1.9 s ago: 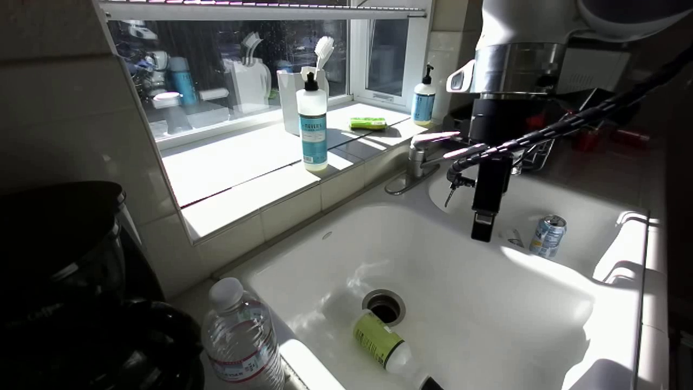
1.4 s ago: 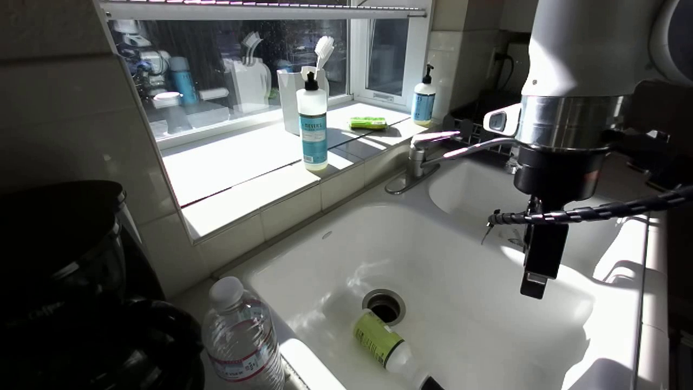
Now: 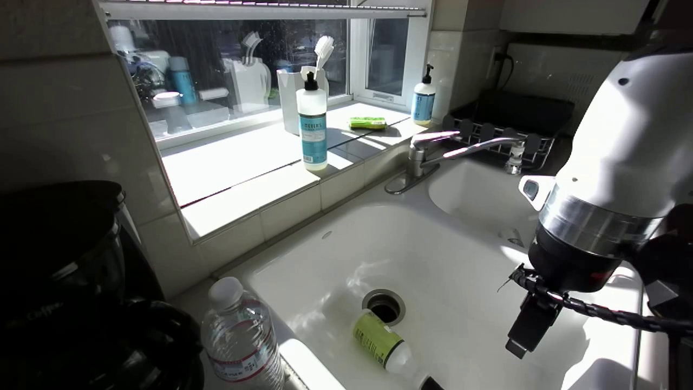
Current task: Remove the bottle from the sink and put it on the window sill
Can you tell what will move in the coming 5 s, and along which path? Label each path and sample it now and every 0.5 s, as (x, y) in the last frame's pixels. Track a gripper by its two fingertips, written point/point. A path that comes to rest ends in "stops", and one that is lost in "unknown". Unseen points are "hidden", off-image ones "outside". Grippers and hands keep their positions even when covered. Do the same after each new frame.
spray bottle with green label: (394, 352) (394, 352) (394, 352) (394, 352) (394, 352) (391, 352) (377, 351) (372, 350) (370, 345) (371, 335) (372, 325)
gripper: (537, 310)/(517, 349) (493, 355)/outside (488, 356)/outside (477, 349)/(446, 385) (449, 362)/outside (419, 359)/outside (394, 362)/(376, 378) (387, 362)/(373, 374) (387, 354)/(371, 364) (386, 338)/(368, 347) (385, 338)/(367, 346)

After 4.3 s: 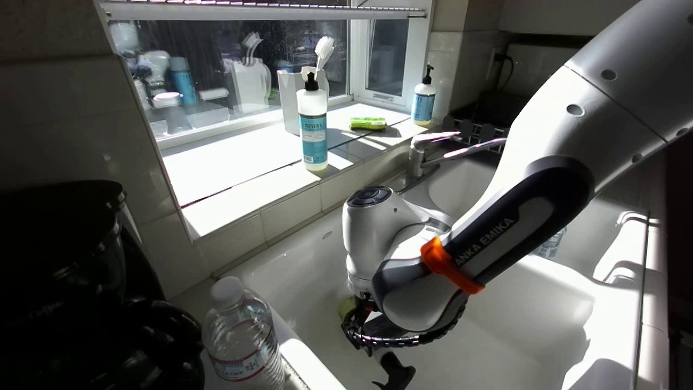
spray bottle with green label: (370, 339) (371, 331) (373, 318) (375, 309) (377, 306) (369, 295) (348, 275) (338, 264) (334, 258) (328, 238) (319, 214)
gripper: (385, 343)/(368, 353) (385, 337)/(368, 345) (384, 333)/(366, 341) (383, 312)/(364, 318) (387, 299)/(367, 304) (380, 290)/(360, 294) (356, 263)/(335, 265) (345, 242)/(323, 243) (346, 245)/(324, 246) (346, 214)/(322, 215) (332, 191)/(307, 191)

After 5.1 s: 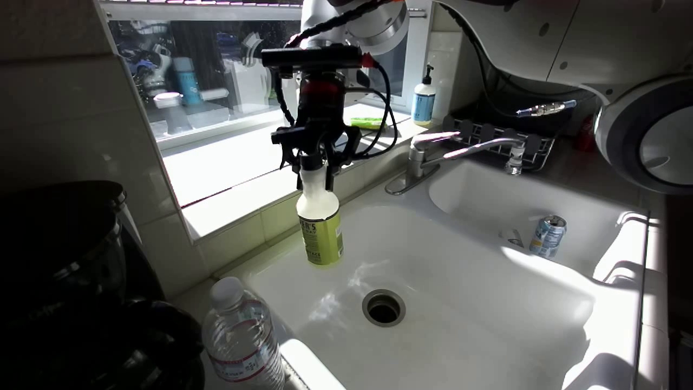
spray bottle with green label: (317, 207) (307, 203) (298, 198) (286, 186) (270, 167) (259, 163) (258, 160) (262, 153) (259, 145) (245, 141) (244, 149)
gripper: (328, 192)/(303, 191) (320, 191)/(296, 189) (300, 184)/(279, 180) (292, 173)/(272, 169) (272, 151)/(255, 146) (258, 149)/(243, 143) (258, 148)/(244, 142) (264, 137)/(250, 132) (262, 132)/(249, 126) (245, 127)/(234, 120) (244, 137)/(233, 130)

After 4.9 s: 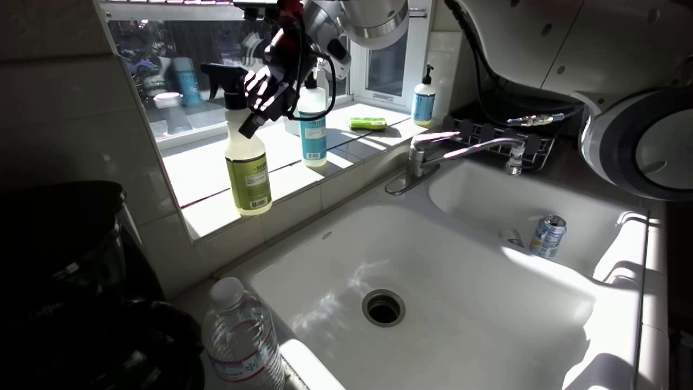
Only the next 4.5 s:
gripper: (244, 136)/(234, 129) (238, 136)/(229, 128) (238, 135)/(227, 125) (249, 135)/(232, 119) (266, 123)/(249, 106) (293, 99)/(267, 80) (316, 77)/(281, 55) (333, 65)/(294, 40) (361, 61)/(316, 37) (371, 39)/(326, 5)

